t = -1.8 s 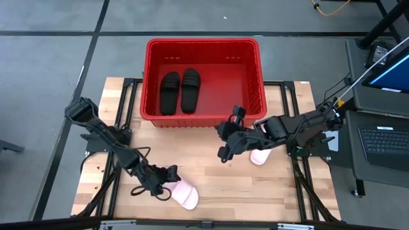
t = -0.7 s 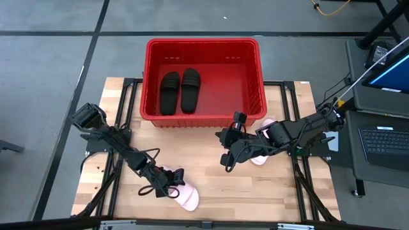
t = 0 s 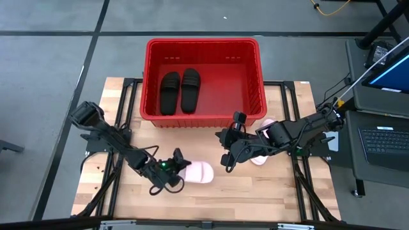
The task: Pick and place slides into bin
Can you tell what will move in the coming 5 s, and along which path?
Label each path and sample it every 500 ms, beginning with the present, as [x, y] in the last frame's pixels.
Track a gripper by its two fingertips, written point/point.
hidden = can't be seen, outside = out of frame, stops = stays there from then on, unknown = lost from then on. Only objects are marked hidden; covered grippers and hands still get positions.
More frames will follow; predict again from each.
pink slide: [190, 172] [197, 151] [196, 123] [195, 103] [192, 94] [192, 89] [191, 85] [192, 83] [193, 79] [193, 77] [195, 76]
robot's left gripper: [191, 164]/[191, 164] [193, 144]/[193, 144] [188, 115]/[188, 115] [187, 96]/[187, 96] [180, 84]/[180, 84] [181, 78]/[181, 78] [180, 76]/[180, 76] [183, 72]/[184, 72] stops
robot's right gripper: [216, 134]/[216, 134] [216, 133]/[216, 132] [214, 126]/[215, 126] [208, 118]/[208, 118] [197, 109]/[200, 102] [188, 100]/[191, 93] [190, 91]/[194, 84] [189, 90]/[193, 83] [193, 84]/[197, 77] [195, 80]/[199, 74] [197, 78]/[199, 74]

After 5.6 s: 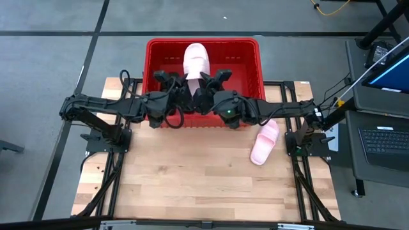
pink slide: [196, 76] [194, 78] [193, 79] [199, 77] [203, 66] [212, 73] [212, 77] [211, 81] stops
robot's left gripper: [188, 76]/[188, 77] [189, 78]/[189, 78] [187, 79]/[188, 82] [177, 83]/[179, 87] [159, 77]/[161, 81] [153, 75]/[155, 78] stops
robot's right gripper: [200, 74]/[202, 70] [200, 74]/[201, 73] [200, 72]/[200, 71] [202, 66]/[203, 66] [209, 54]/[209, 54] [218, 60]/[218, 60] [216, 66]/[216, 66] [216, 71]/[216, 71] stops

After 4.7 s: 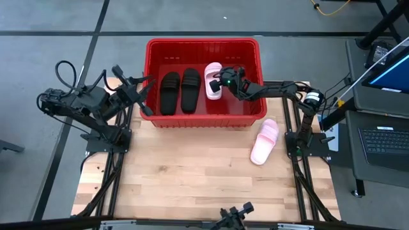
robot's right gripper: [221, 71]/[221, 71] [219, 72]/[220, 72] [220, 72]/[220, 71] [219, 73]/[219, 73] [220, 75]/[220, 75] [219, 75]/[220, 75] [218, 76]/[218, 76] [218, 77]/[218, 76] [216, 79]/[217, 78] stops

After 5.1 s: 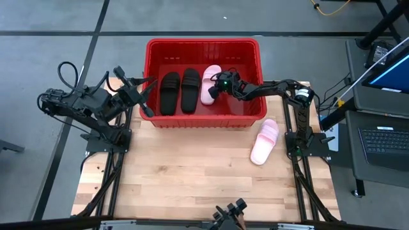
robot's left gripper: [155, 76]/[157, 79] [155, 76]/[157, 79] [156, 77]/[158, 80] [158, 91]/[159, 92] [163, 100]/[163, 100] [162, 100]/[162, 100] [162, 103]/[162, 103] [162, 103]/[162, 103] [162, 103]/[162, 103] [162, 103]/[162, 103] [161, 97]/[161, 97]
robot's right gripper: [215, 82]/[219, 79] [215, 76]/[220, 73] [224, 69]/[229, 65] [237, 75]/[237, 74] [241, 102]/[241, 102] [254, 130]/[254, 130] [259, 146]/[259, 146] [266, 145]/[267, 144] [264, 144]/[267, 141] [263, 142]/[267, 137] [270, 150]/[275, 146]

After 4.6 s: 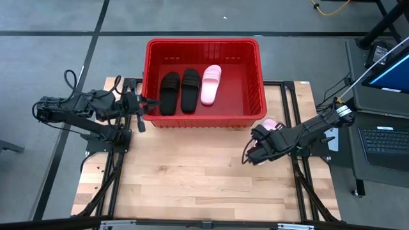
pink slide: [265, 142] [265, 142] [265, 142] [265, 142] [264, 142] [264, 141] [263, 142] [260, 147] [255, 152] [250, 154] [245, 138]
robot's left gripper: [162, 102]/[162, 102] [161, 96]/[161, 96] [161, 94]/[161, 94] stops
robot's right gripper: [262, 142]/[267, 138] [270, 150]/[274, 146] [265, 144]/[269, 140] [269, 144]/[273, 139] [270, 143]/[274, 139] [268, 139]/[272, 135] [270, 136]/[271, 136] [268, 141]/[268, 141] [264, 147]/[264, 147] [255, 143]/[256, 142] [251, 127]/[251, 127]

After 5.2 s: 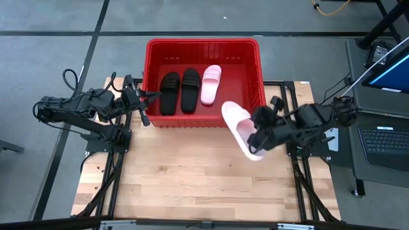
pink slide: [243, 130] [238, 102] [236, 90] [235, 84] [234, 84] [232, 85] stops
robot's right gripper: [250, 119]/[250, 119] [246, 93]/[246, 92] [242, 79]/[242, 78] [241, 71]/[241, 71] [239, 75]/[239, 75] [238, 76]/[239, 76] [237, 76]/[238, 76] [236, 76]/[237, 75] [238, 77]/[238, 77] stops

